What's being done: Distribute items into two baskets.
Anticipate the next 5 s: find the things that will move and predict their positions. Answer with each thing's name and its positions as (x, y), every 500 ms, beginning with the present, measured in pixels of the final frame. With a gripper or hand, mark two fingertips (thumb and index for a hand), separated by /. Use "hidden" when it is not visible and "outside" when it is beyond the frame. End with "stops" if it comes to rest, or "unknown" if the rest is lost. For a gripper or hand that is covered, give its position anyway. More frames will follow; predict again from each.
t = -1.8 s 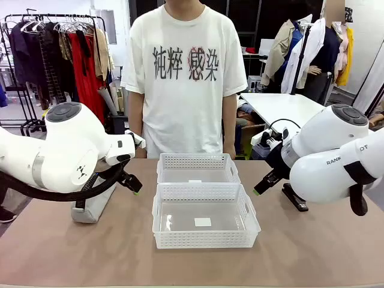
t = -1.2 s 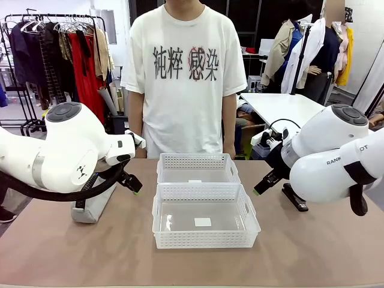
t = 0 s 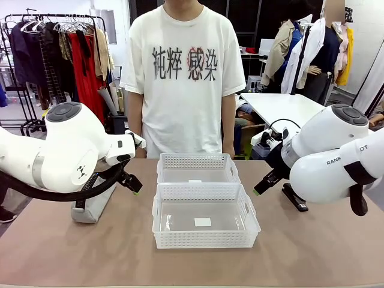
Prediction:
robot's left gripper: (137, 192)/(117, 180) (141, 193)/(121, 181) (153, 185)/(134, 174) (141, 172)/(124, 161) (146, 172)/(128, 161) (148, 177)/(131, 167) (152, 163)/(138, 163) (164, 129)/(154, 145) (163, 129)/(153, 146) (162, 128)/(152, 146) (147, 95)/(146, 126)
robot's right gripper: (273, 179)/(256, 192) (271, 183)/(253, 195) (269, 175)/(251, 182) (267, 169)/(249, 174) (267, 170)/(249, 175) (265, 173)/(246, 178) (253, 171)/(234, 168) (244, 152)/(227, 134) (243, 148)/(227, 128) (242, 146)/(227, 122) (246, 113)/(238, 82)

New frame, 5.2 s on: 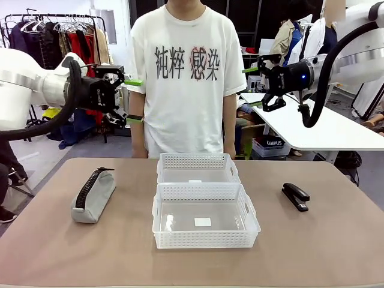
hand on the left: (146, 160)/(142, 166) (146, 160)/(142, 166) (146, 160)/(142, 166) (146, 160)/(142, 166) (146, 160)/(142, 166) (148, 160)/(143, 166) (147, 160)/(143, 166) (147, 160)/(143, 166) (144, 158)/(138, 165) (129, 147)/(113, 159) (122, 144)/(105, 159)
robot's left gripper: (141, 85)/(142, 117) (128, 79)/(130, 111) (128, 76)/(131, 107) (129, 61)/(131, 93) (127, 55)/(129, 87) stops
robot's right gripper: (248, 103)/(244, 72) (253, 101)/(252, 71) (264, 100)/(265, 70) (268, 88)/(271, 57) (268, 83)/(272, 51) stops

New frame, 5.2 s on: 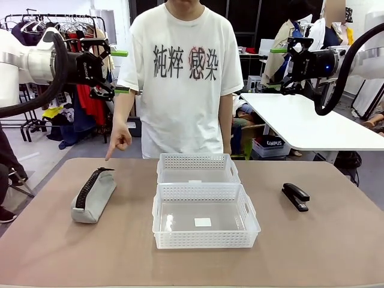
hand on the left: (122, 145)/(106, 160) (129, 142)/(113, 158) (130, 142)/(114, 158) (130, 142)/(115, 158) (131, 142)/(117, 159) (132, 142)/(118, 159) (133, 141)/(119, 158) (133, 141)/(118, 157) (133, 140)/(119, 156) (134, 139)/(121, 155) (136, 137)/(123, 153)
robot's left gripper: (128, 57)/(130, 89) (128, 57)/(130, 89) (128, 70)/(122, 98) (120, 87)/(101, 104) (119, 91)/(100, 107) (112, 99)/(89, 101) (109, 137)/(84, 134) (102, 159)/(77, 153) (105, 167)/(80, 162) (104, 172)/(80, 168) (102, 188)/(76, 185)

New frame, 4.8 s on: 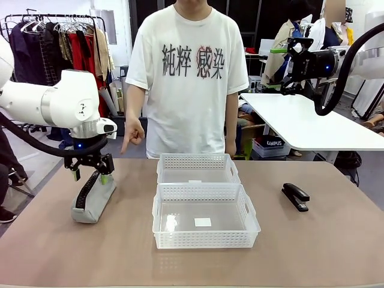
gray pencil pouch with black zipper: (94, 196) (94, 196) (93, 196) (90, 188) (89, 171) (86, 134) (82, 105) (81, 94) (80, 87) stops
hand on the left: (136, 137)/(122, 154) (137, 137)/(124, 153) (137, 137)/(124, 154) (137, 138)/(123, 154) (136, 138)/(123, 154) (136, 138)/(122, 154) (142, 142)/(140, 150) (146, 148)/(145, 154) (148, 155)/(145, 160) (156, 155)/(153, 163) (165, 153)/(163, 166)
robot's left gripper: (103, 183)/(79, 179) (100, 189)/(76, 187) (94, 188)/(84, 187) (90, 186)/(87, 186) (88, 167)/(85, 167) (85, 125)/(82, 125) (82, 93)/(78, 93) (79, 76)/(75, 75) stops

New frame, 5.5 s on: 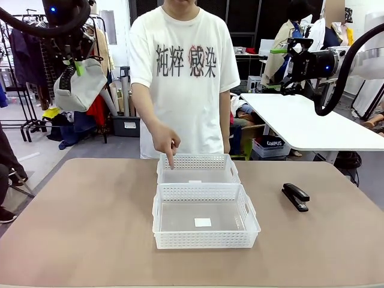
gray pencil pouch with black zipper: (80, 85) (80, 86) (81, 86) (97, 88) (125, 90) (140, 100) (143, 103) (158, 119) (171, 133) (173, 137) (175, 141)
hand on the left: (175, 151)/(172, 169) (177, 151)/(174, 170) (179, 152)/(177, 170) (179, 154)/(176, 172) (177, 156)/(174, 174) (177, 156)/(174, 174) (164, 138)/(166, 152) (150, 141)/(150, 151) (143, 148)/(140, 155) stops
hand on the right: (223, 152)/(225, 158) (225, 152)/(227, 158) (227, 152)/(229, 158) (228, 152)/(230, 158) (229, 153)/(231, 159) (228, 153)/(232, 159) (224, 112)/(228, 118) (225, 109)/(235, 94) (225, 114)/(240, 84) stops
robot's left gripper: (80, 74)/(76, 74) (80, 74)/(76, 74) (80, 74)/(76, 74) (98, 73)/(95, 72) (122, 75)/(120, 74) (140, 91)/(139, 89) (141, 93)/(139, 91) (154, 106)/(153, 104) (172, 129)/(171, 127) (173, 131)/(172, 129) (173, 131)/(173, 130)

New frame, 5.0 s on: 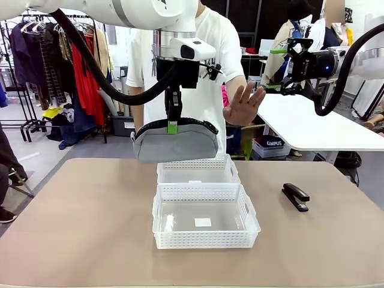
gray pencil pouch with black zipper: (175, 141) (175, 141) (175, 141) (175, 141) (175, 141) (177, 145) (193, 164) (208, 185) (210, 197) (209, 200) (209, 202)
hand on the left: (144, 151)/(140, 157) (145, 151)/(141, 157) (144, 151)/(141, 157) (146, 151)/(142, 157) (148, 151)/(145, 157) (151, 151)/(147, 158) (154, 154)/(151, 159) stops
hand on the right: (225, 114)/(242, 86) (225, 102)/(233, 103) (220, 132)/(224, 147) (219, 140)/(223, 157) (219, 139)/(224, 157) (219, 139)/(225, 158) (219, 141)/(226, 158) (220, 141)/(225, 159) stops
robot's left gripper: (173, 131)/(173, 130) (173, 131)/(173, 130) (173, 131)/(173, 130) (173, 131)/(173, 130) (173, 131)/(173, 130) (174, 134)/(173, 132) (194, 155)/(194, 153) (207, 174)/(206, 173) (208, 190)/(207, 188) (208, 191)/(207, 189) (208, 194)/(207, 192)

